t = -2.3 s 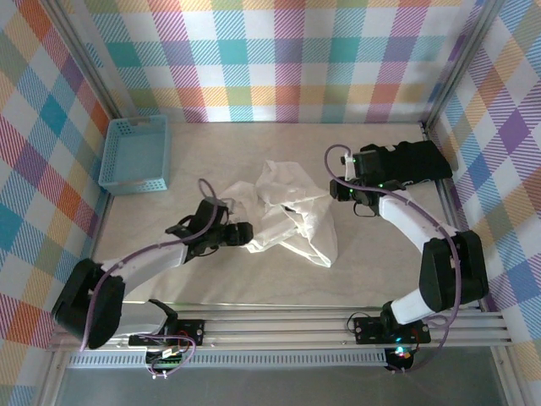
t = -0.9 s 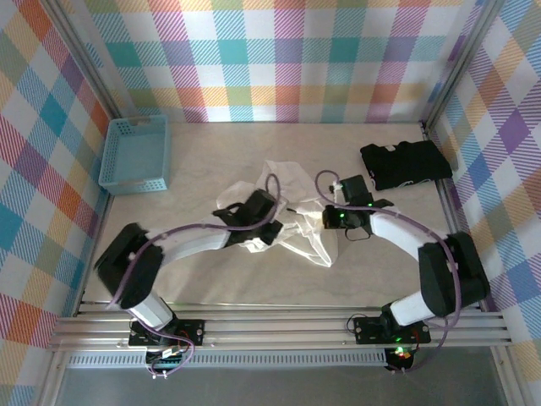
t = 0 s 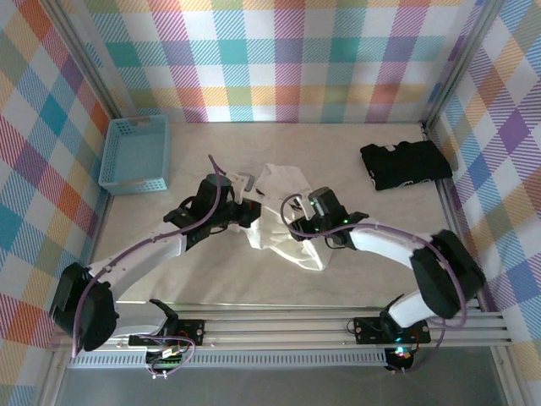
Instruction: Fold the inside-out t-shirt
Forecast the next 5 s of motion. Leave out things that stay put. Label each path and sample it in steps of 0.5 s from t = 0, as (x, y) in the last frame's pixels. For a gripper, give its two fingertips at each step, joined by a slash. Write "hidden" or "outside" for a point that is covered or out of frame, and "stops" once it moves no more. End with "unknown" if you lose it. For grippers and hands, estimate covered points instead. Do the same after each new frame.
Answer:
white t-shirt: (281, 216) (277, 216) (278, 220) (283, 227) (284, 225) (283, 223) stops
robot's left gripper: (260, 206)/(260, 206) (247, 198)/(247, 198) (236, 210)/(248, 213) (262, 210)/(280, 223) (277, 205)/(277, 206) (267, 199)/(268, 199) (267, 198)/(267, 198) (264, 198)/(265, 199) (249, 196)/(261, 199) (265, 216)/(271, 219) (280, 216)/(286, 218)
robot's right gripper: (293, 225)/(310, 216) (301, 197)/(301, 196) (289, 206)/(290, 206) (290, 208)/(290, 208) (321, 208)/(331, 205) (299, 222)/(311, 211) (272, 226)/(283, 217) (284, 210)/(284, 210) (292, 209)/(292, 209) stops

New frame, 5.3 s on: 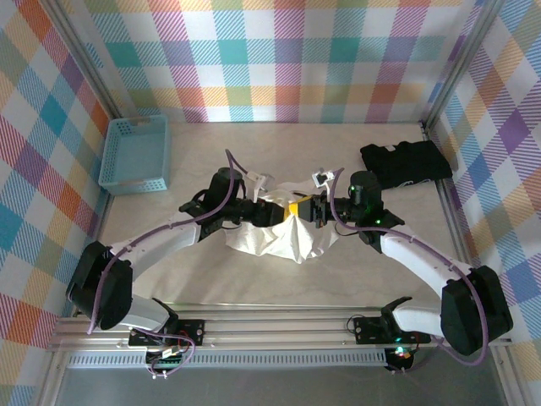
robot's left gripper: (281, 212)/(287, 214) (283, 210)/(284, 211) (282, 204)/(282, 204) (291, 197)/(292, 197) (281, 197)/(286, 199) (267, 205)/(281, 207) (282, 200)/(282, 200) (274, 200)/(274, 200) (273, 200)/(273, 200) (274, 201)/(274, 201) (255, 197)/(258, 198)
robot's right gripper: (291, 206)/(291, 206) (292, 206)/(292, 206) (300, 197)/(306, 195) (292, 217)/(303, 205) (293, 208)/(293, 208) (296, 204)/(296, 204) (298, 207)/(298, 207) (307, 208)/(316, 204) (300, 219)/(314, 203) (290, 207)/(297, 196) (289, 195)/(289, 195)

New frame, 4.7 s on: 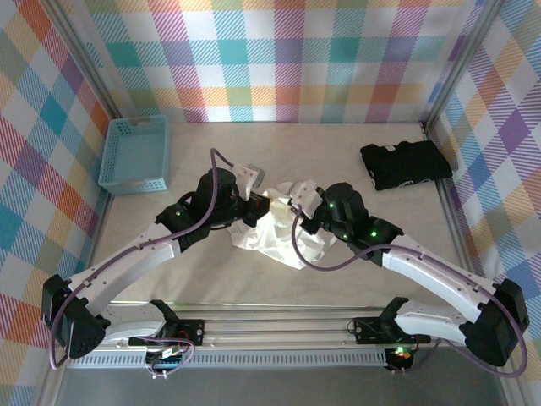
robot's left gripper: (269, 200)/(269, 200) (243, 206)/(252, 209) (260, 214)/(272, 221) (274, 208)/(284, 216) (280, 207)/(280, 207) (262, 212)/(262, 212) (251, 224)/(251, 224) (255, 216)/(255, 216) stops
robot's right gripper: (292, 201)/(292, 201) (284, 196)/(284, 196) (280, 193)/(280, 193) (283, 192)/(283, 192) (285, 190)/(285, 190) (297, 187)/(297, 187) (296, 193)/(297, 193) (299, 203)/(308, 201) (293, 208)/(302, 208) (293, 210)/(299, 210) (297, 211)/(297, 211)

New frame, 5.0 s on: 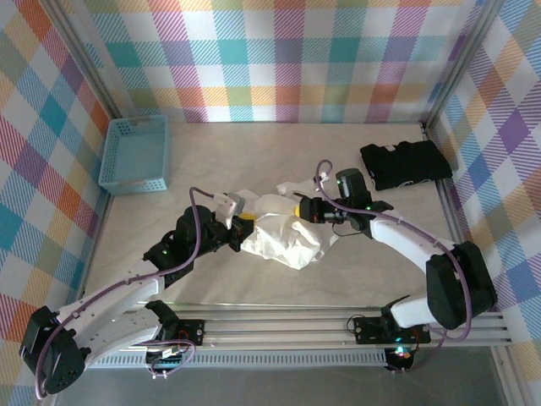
robot's left gripper: (254, 218)/(254, 218) (253, 236)/(261, 242) (260, 228)/(269, 232) (264, 231)/(272, 234) (255, 223)/(255, 224) (249, 211)/(249, 211) (268, 232)/(268, 232) (257, 226)/(268, 240) (267, 229)/(270, 247) (277, 230)/(276, 247) (279, 234)/(278, 244)
robot's right gripper: (297, 211)/(297, 211) (301, 211)/(301, 211) (299, 213)/(299, 213) (299, 213)/(299, 213) (307, 204)/(307, 204) (311, 206)/(311, 206) (317, 200)/(317, 200) (315, 199)/(315, 199) stops

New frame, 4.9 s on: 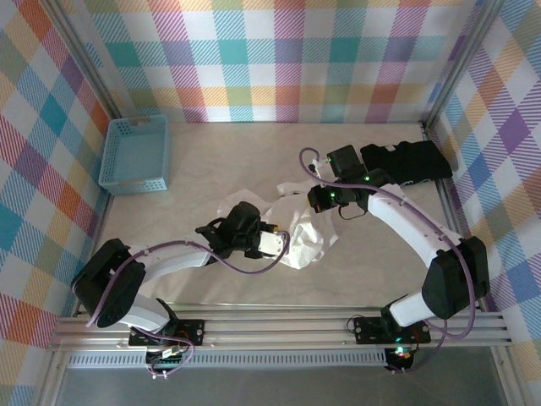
white t-shirt: (282, 223) (282, 223) (282, 224) (271, 221) (269, 221) (264, 209) (255, 188) (257, 191) (260, 202) stops
robot's left gripper: (278, 234)/(277, 246) (279, 237)/(279, 239) (248, 198)/(248, 198) (188, 176)/(188, 176) (187, 179)/(187, 179) (188, 180)/(188, 180) (161, 154)/(161, 154) (133, 127)/(133, 127) (152, 141)/(152, 141) (165, 149)/(165, 149) (167, 150)/(168, 150)
robot's right gripper: (311, 200)/(311, 200) (310, 199)/(310, 199) (294, 202)/(297, 201) (307, 199)/(319, 196) (302, 198)/(315, 195) (297, 192)/(307, 189) (327, 161)/(327, 161) (343, 155)/(343, 155) (337, 173)/(340, 174) (327, 189)/(335, 191) (322, 221)/(329, 223)

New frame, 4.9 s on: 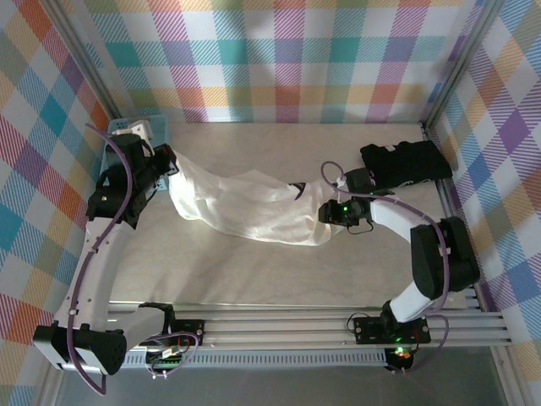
white t-shirt: (260, 204) (254, 201) (250, 205) (246, 209) (244, 211) (244, 211) (250, 201) (259, 186) (258, 185) (249, 195) (240, 205)
robot's left gripper: (168, 150)/(168, 150) (163, 151)/(163, 151) (116, 142)/(117, 141) (134, 149)/(134, 149) (137, 149)/(137, 149) (138, 150)/(138, 150) (138, 150)/(138, 150) (107, 143)/(107, 143) (104, 129)/(104, 129) (105, 138)/(105, 137) (139, 155)/(139, 155)
robot's right gripper: (321, 217)/(331, 219) (327, 212)/(327, 212) (357, 146)/(357, 146) (332, 214)/(334, 215) (326, 225)/(333, 227) (327, 229)/(334, 231) (332, 221)/(332, 221) (375, 142)/(375, 142) (372, 115)/(372, 115) (356, 170)/(356, 170) (336, 186)/(339, 188)

